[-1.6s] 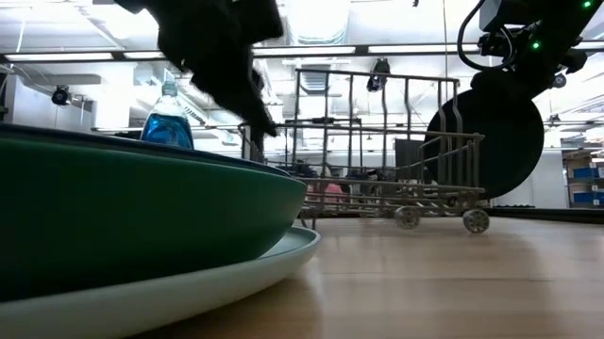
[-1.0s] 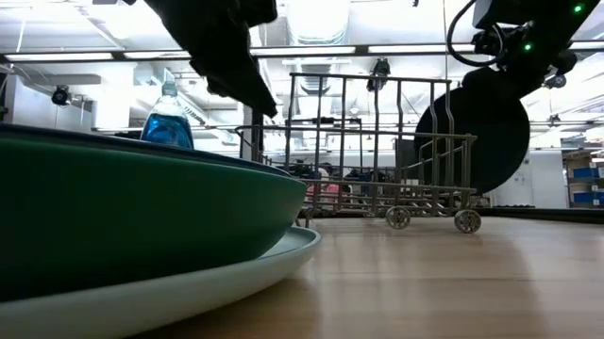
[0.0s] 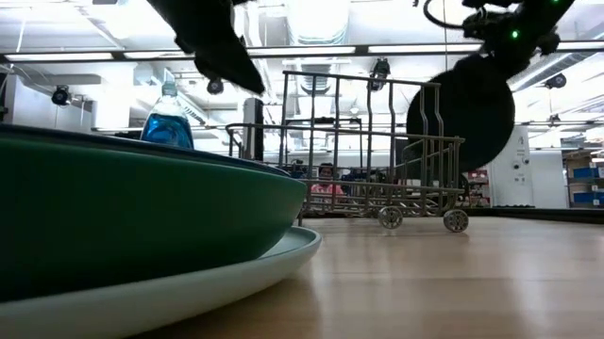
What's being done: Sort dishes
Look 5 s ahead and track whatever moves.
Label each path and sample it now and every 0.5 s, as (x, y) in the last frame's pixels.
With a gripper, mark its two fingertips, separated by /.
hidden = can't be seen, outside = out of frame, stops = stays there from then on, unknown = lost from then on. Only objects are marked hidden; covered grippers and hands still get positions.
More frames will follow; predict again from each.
dark round plate: (461, 121) (422, 107) (384, 94) (346, 80) (322, 108) (311, 127) (311, 134) (314, 139) (317, 146) (321, 152) (324, 155)
robot's left gripper: (259, 91)/(256, 83) (246, 55)/(243, 52) (241, 67)/(238, 70) (241, 92)/(241, 96) (236, 104)/(235, 104) stops
robot's right gripper: (477, 94)/(478, 93) (446, 61)/(447, 60) (396, 43)/(396, 43) (368, 70)/(369, 69) (335, 96)/(335, 96) (327, 115)/(328, 115) (327, 118)/(327, 118) (328, 130)/(328, 130) (327, 133)/(329, 133) (326, 131)/(329, 132) (327, 127)/(331, 128)

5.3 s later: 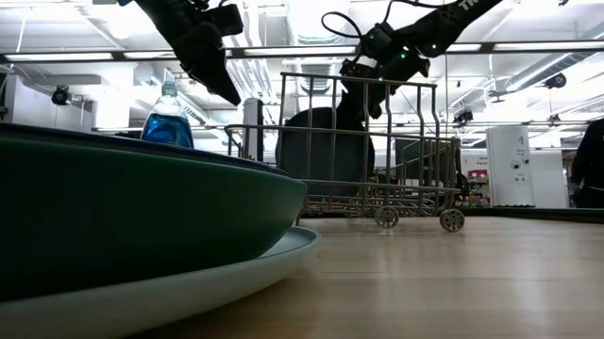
robot's left gripper: (238, 103)/(238, 103) (238, 103)/(238, 103) (237, 105)/(237, 104) (238, 105)/(238, 104) (237, 105)/(237, 104) (191, 107)/(185, 103) (113, 62)/(91, 44) outside outside outside outside
robot's right gripper: (327, 124)/(333, 127) (329, 117)/(337, 123) (333, 119)/(341, 126) (345, 130)/(354, 133) (359, 111)/(368, 114) (383, 66)/(393, 79) (406, 24)/(410, 55) (425, 6)/(443, 57) (383, 7)/(427, 79) outside/(351, 89) (204, 1)/(317, 112)

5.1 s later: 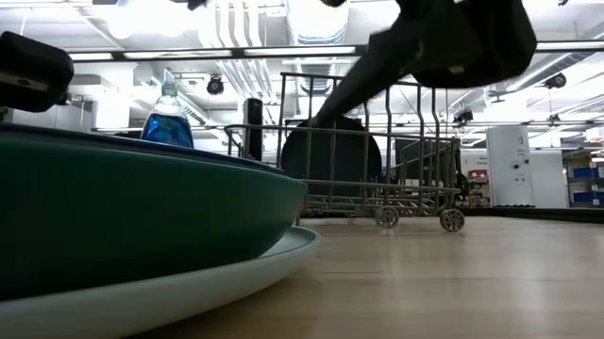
blue and white striped dish: (113, 179) (116, 170) (116, 159) (113, 134) (109, 108) (105, 91) (101, 74) (99, 68) (100, 70) (105, 74) (109, 79)
robot's right gripper: (202, 11)/(315, 119) (184, 63)/(297, 155) (179, 75)/(284, 158) (201, 62)/(300, 143) (141, 84)/(246, 167) (91, 129)/(191, 204) (135, 147)/(159, 166) (139, 137)/(149, 145) (139, 119)/(149, 128) (144, 97)/(154, 105) (164, 65)/(172, 72)

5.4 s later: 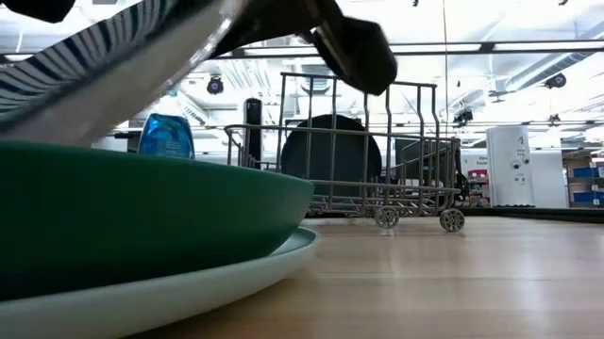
blue and white striped dish: (113, 83) (186, 44) (273, 0) (350, 3) (346, 22) (340, 58) (342, 88) (338, 105) (336, 115) (337, 123) (337, 131)
robot's left gripper: outside outside outside (69, 24)/(21, 23) (99, 41)/(66, 38) (142, 10)/(125, 4) (151, 6)/(141, 1) (158, 4)/(153, 2) (158, 5)/(153, 3) (159, 4)/(156, 6) (156, 12)/(154, 15)
robot's right gripper: (175, 53)/(182, 60) (246, 8)/(251, 13) outside outside (357, 9)/(357, 9) (345, 36)/(345, 36) (350, 69)/(350, 69) (345, 84)/(344, 84) (345, 98)/(344, 98) (347, 106)/(347, 106) (346, 110)/(346, 110)

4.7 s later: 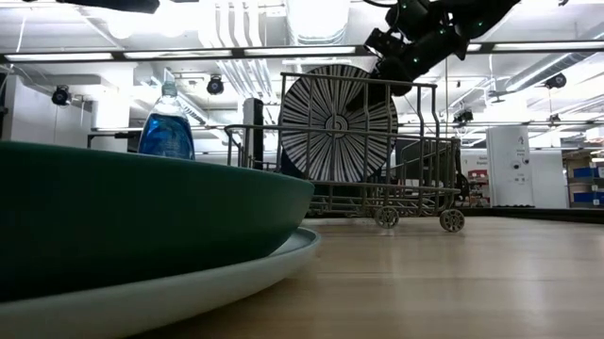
blue and white striped dish: (338, 125) (336, 135) (333, 144) (331, 153) stops
robot's left gripper: (158, 6)/(156, 9) (156, 13)/(154, 16) (154, 17)/(153, 19) (154, 17)/(152, 20) (154, 17)/(152, 20) (153, 22)/(151, 25) (154, 20)/(151, 21) (153, 21)/(150, 20) (148, 24)/(139, 19) (133, 28)/(117, 19) (115, 22)/(91, 5)
robot's right gripper: (347, 106)/(347, 106) (342, 117)/(342, 117) (340, 132)/(340, 131) (339, 131)/(340, 130) (341, 123)/(341, 122) (347, 110)/(347, 111) (348, 88)/(349, 90) (317, 45)/(321, 48) (324, 40)/(324, 40) (340, 6)/(340, 6) outside

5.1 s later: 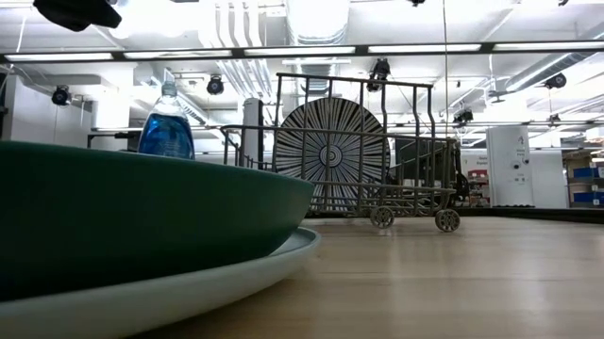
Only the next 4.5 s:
green bowl: (128, 216) (128, 216) (128, 216) (135, 215) (156, 215) (156, 214) (160, 213) (164, 212) (167, 213) (169, 213)
pale white plate: (130, 278) (130, 278) (130, 278) (134, 279) (147, 282) (148, 283) (150, 283) (152, 284) (156, 284) (157, 284)
robot's left gripper: (115, 21)/(90, 3) (56, 93)/(7, 74) outside outside outside outside outside outside outside outside
robot's right gripper: outside (312, 54)/(312, 54) (280, 74)/(286, 90) (269, 103)/(280, 128) (295, 142)/(301, 157) (327, 132)/(327, 149) (287, 157)/(298, 167) (266, 207)/(285, 206) (284, 182)/(300, 183) (292, 218)/(306, 213)

